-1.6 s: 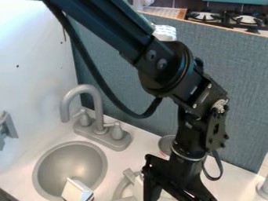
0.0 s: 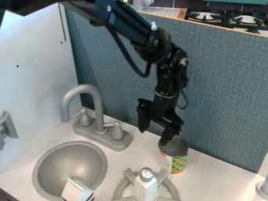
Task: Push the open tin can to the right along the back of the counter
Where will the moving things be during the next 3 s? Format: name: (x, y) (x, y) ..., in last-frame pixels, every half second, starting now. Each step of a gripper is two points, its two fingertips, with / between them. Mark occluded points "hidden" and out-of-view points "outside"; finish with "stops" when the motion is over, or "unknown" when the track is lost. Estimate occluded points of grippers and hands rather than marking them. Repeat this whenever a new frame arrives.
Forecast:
open tin can: (173, 154) (173, 154) (173, 154) (183, 159) (199, 166) (217, 171) (222, 172)
black robot gripper: (142, 132)/(162, 144) (130, 128)/(150, 141) (125, 127)/(143, 140) (135, 135)/(153, 148) (153, 147)/(170, 162) (166, 157)/(185, 172) (168, 155)/(190, 173)

